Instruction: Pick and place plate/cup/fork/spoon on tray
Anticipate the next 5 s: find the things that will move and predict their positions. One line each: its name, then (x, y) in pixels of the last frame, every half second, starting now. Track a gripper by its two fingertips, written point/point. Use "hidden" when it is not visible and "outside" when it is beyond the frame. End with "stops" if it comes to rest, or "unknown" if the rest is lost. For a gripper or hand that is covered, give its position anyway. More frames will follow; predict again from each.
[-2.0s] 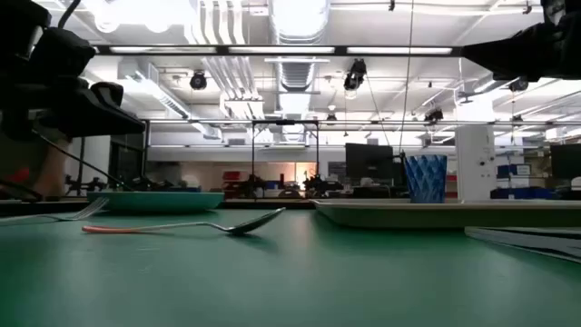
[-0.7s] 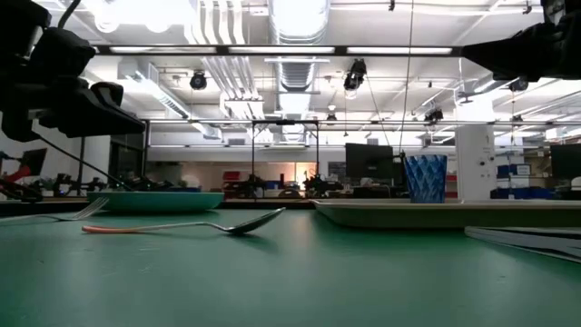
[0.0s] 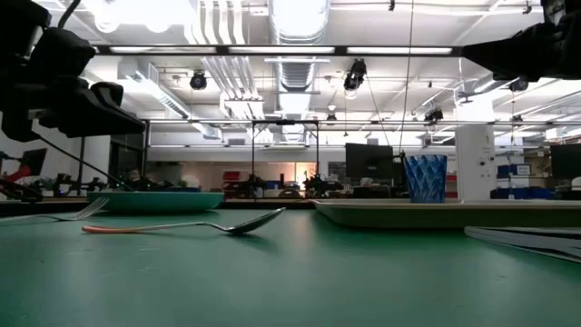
blue patterned cup: (426, 182) (426, 182) (426, 182) (426, 182) (426, 182) (426, 182) (426, 182) (428, 181) (412, 174) (366, 166) (342, 175)
robot's left gripper: (140, 131)/(140, 131) (143, 126)/(143, 126) (151, 32)/(151, 32) outside outside outside outside outside outside stops
robot's right gripper: (457, 68)/(457, 68) (457, 52)/(457, 52) (458, 48)/(457, 48) (436, 70)/(437, 71) (400, 114)/(401, 114) (409, 137)/(411, 138) (412, 155)/(420, 156) (415, 166)/(419, 167) (406, 157)/(406, 157) (354, 145)/(354, 145) (336, 158)/(336, 158)

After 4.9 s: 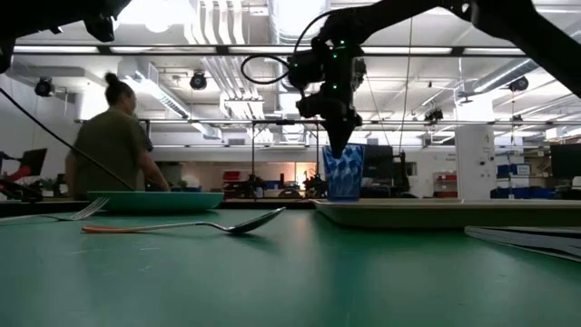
spoon with orange handle: (186, 224) (186, 224) (186, 224) (186, 224) (186, 224) (186, 224) (186, 224) (186, 224) (186, 224) (186, 224) (206, 186)
robot's left gripper: outside outside outside outside outside outside (259, 81)/(259, 81) (203, 171)/(203, 171) (183, 202)/(175, 199) (189, 215)/(181, 214) (188, 225)/(183, 227)
robot's right gripper: (339, 156)/(339, 156) (334, 162)/(335, 162) (332, 123)/(336, 124) (333, 62)/(336, 66) (378, 76)/(378, 81) (405, 43)/(402, 48) (417, 20)/(413, 25) (418, 24)/(413, 29) (419, 27)/(414, 32) stops

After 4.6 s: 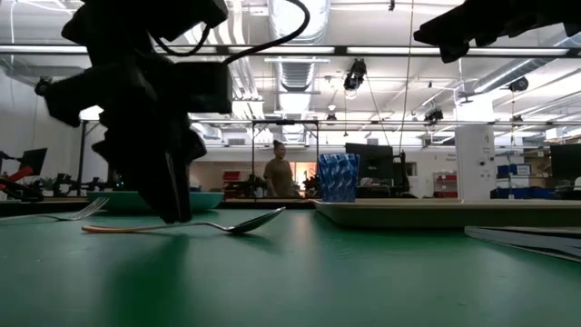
spoon with orange handle: (186, 224) (211, 176) (236, 129) (265, 44) (276, 2) hidden (271, 5) hidden hidden (290, 4) (321, 18)
robot's left gripper: (190, 221)/(181, 222) (187, 226)/(184, 227) (195, 208)/(195, 208) outside outside outside outside outside outside outside outside
robot's right gripper: (420, 31)/(415, 36) (419, 31)/(415, 36) (420, 32)/(415, 37) (418, 41)/(412, 46) outside outside outside outside outside outside outside

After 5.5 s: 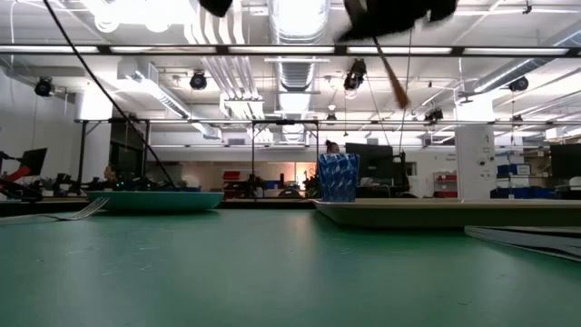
spoon with orange handle: (377, 44) (423, 144) (404, 179) hidden hidden hidden hidden hidden hidden hidden hidden
robot's left gripper: outside (257, 13)/(257, 13) stops
robot's right gripper: (337, 45)/(337, 45) (390, 151)/(390, 151) (381, 187)/(382, 186) (369, 183)/(373, 180) (388, 162)/(392, 163) (390, 175)/(393, 175) (412, 174)/(417, 175) (419, 183)/(421, 183) (418, 207)/(420, 205) (420, 213)/(422, 211) (421, 213)/(421, 213)

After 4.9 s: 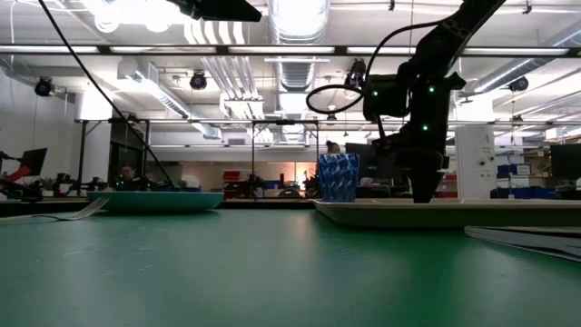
robot's left gripper: (257, 15)/(258, 15) (257, 15)/(258, 15) (257, 16)/(257, 16) (257, 15)/(257, 15) (257, 16)/(257, 16) (257, 16)/(257, 16) (254, 25)/(254, 25) (158, 145)/(158, 145) (58, 169)/(59, 170) (27, 191)/(34, 195) (18, 209)/(27, 216)
robot's right gripper: (421, 213)/(421, 213) (435, 187)/(435, 187) (471, 186)/(471, 186) (477, 208)/(477, 208) (471, 210)/(470, 210) (472, 207)/(466, 206) (395, 134)/(390, 134) (392, 34)/(390, 35) (401, 42)/(398, 43) stops

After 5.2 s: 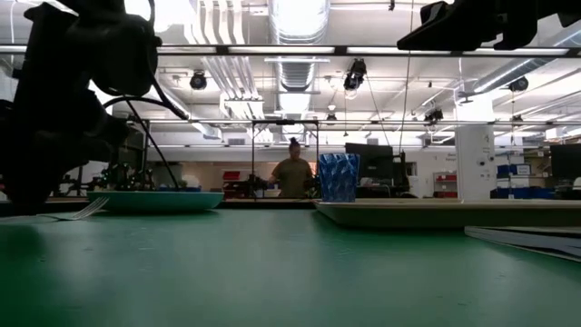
fork with orange handle: (47, 214) (47, 214) (128, 157) (209, 101) (290, 44) (312, 27) (324, 14) (322, 11) (327, 13) (338, 16) (365, 38)
robot's left gripper: (21, 212)/(31, 218) (24, 226)/(33, 231) (56, 219)/(56, 219) (184, 133)/(184, 133) (297, 27)/(297, 27) outside outside outside outside outside (265, 29)/(265, 22)
robot's right gripper: (402, 46)/(399, 46) (402, 46)/(399, 46) (402, 46)/(399, 46) (401, 44)/(398, 44) (393, 53)/(390, 54) outside outside outside outside outside (346, 41)/(346, 41)

